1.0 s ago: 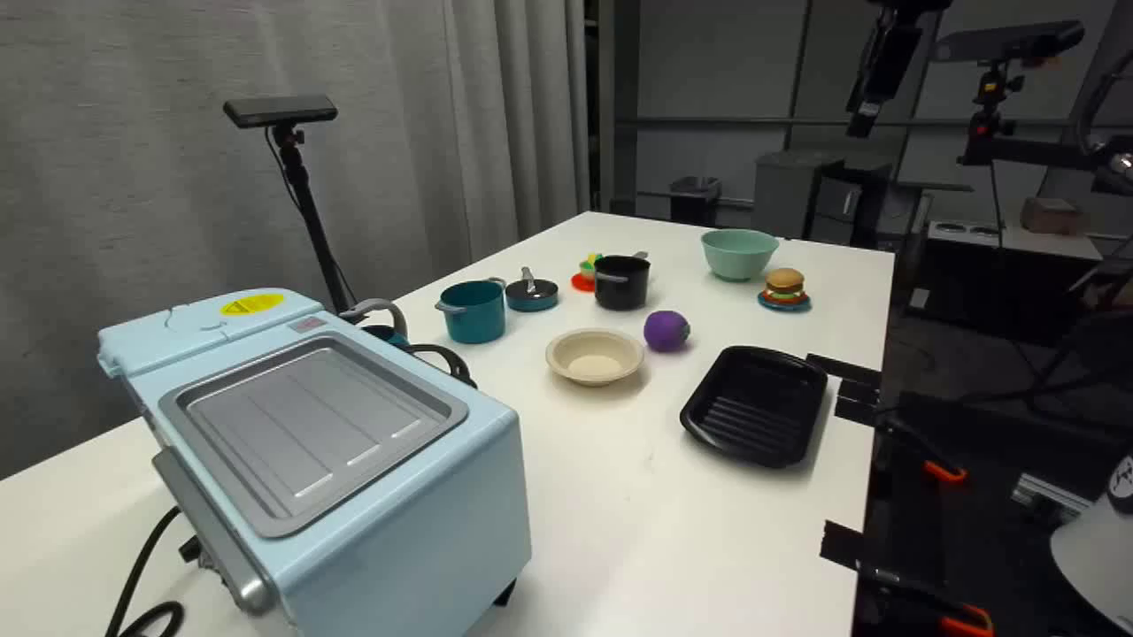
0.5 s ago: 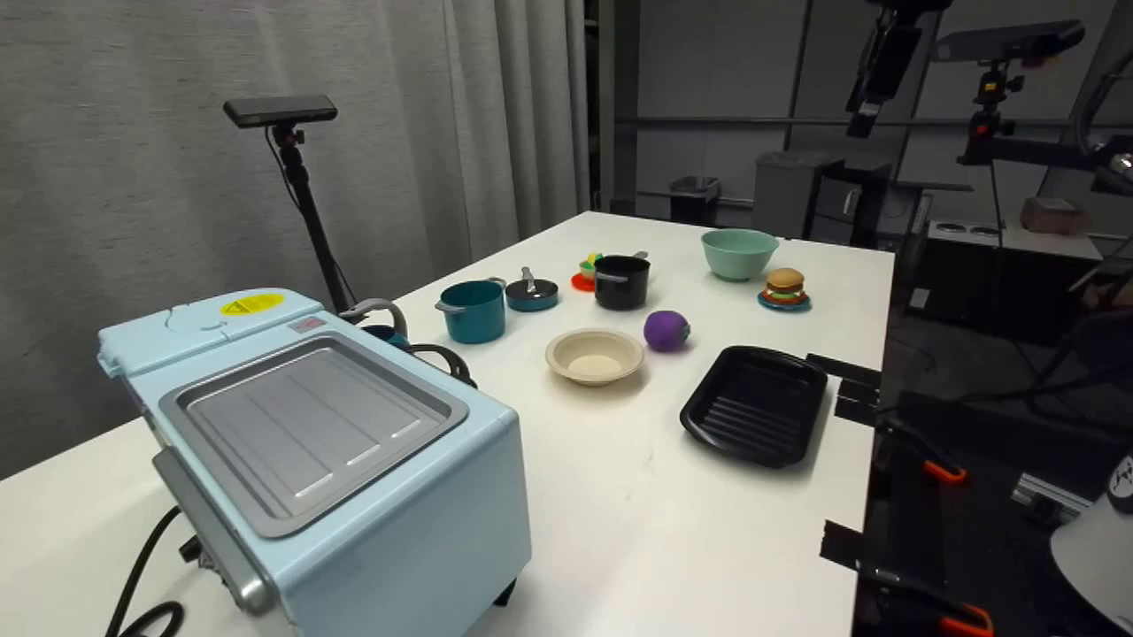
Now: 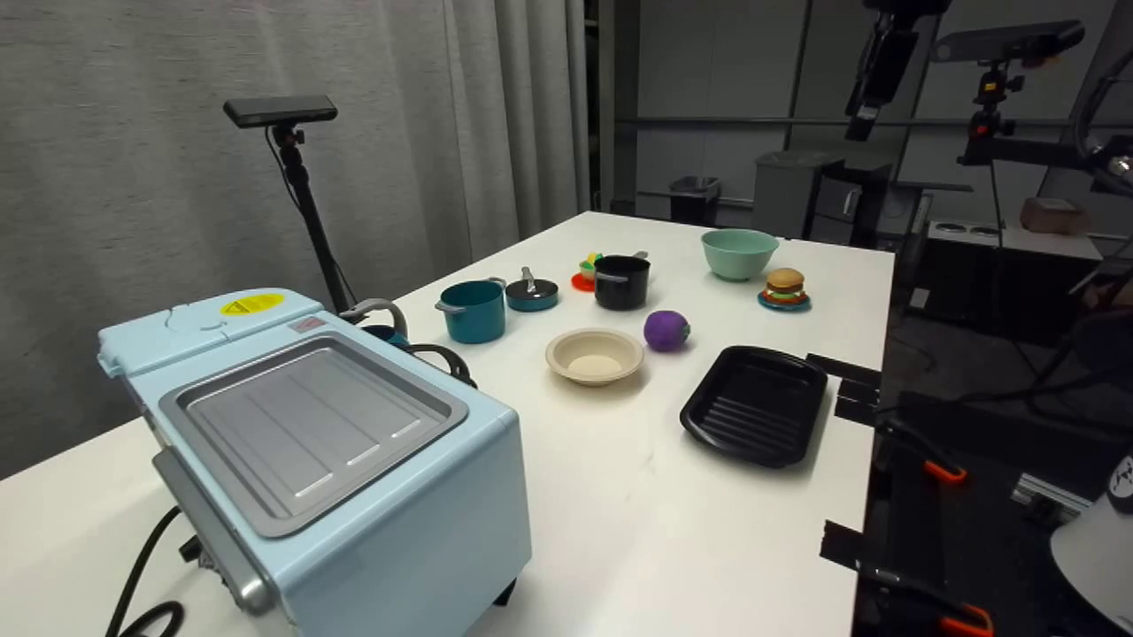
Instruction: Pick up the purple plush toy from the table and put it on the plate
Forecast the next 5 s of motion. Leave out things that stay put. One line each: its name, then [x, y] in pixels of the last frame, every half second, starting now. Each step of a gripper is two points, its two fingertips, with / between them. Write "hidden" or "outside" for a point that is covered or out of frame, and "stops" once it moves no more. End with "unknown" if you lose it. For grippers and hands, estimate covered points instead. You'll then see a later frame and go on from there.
purple plush toy: [666, 331] [666, 331] [666, 331] [666, 331] [666, 331] [667, 333] [654, 302] [633, 253] [568, 253] [567, 290] [579, 308]
robot gripper: [855, 140]/[850, 115] [791, 191]/[797, 170] [727, 243]/[744, 224] [665, 285]/[689, 268] [649, 320]/[675, 302] [658, 335]/[679, 319] [647, 305]/[666, 291] [626, 256]/[644, 244] [561, 253]/[584, 242] [564, 293]/[578, 277] [577, 312]/[588, 296]

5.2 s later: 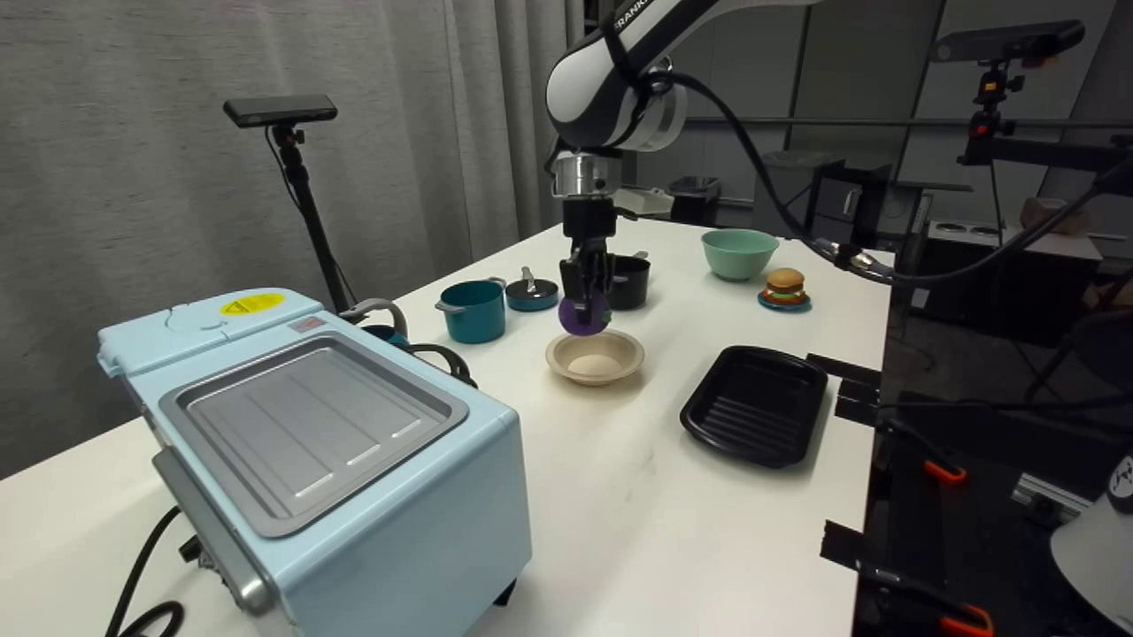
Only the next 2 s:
purple plush toy: [584, 315] [586, 324] [589, 332] [593, 338] [597, 344]
robot gripper: [582, 318]/[593, 303] [582, 326]/[595, 313] [582, 332]/[598, 319] stops

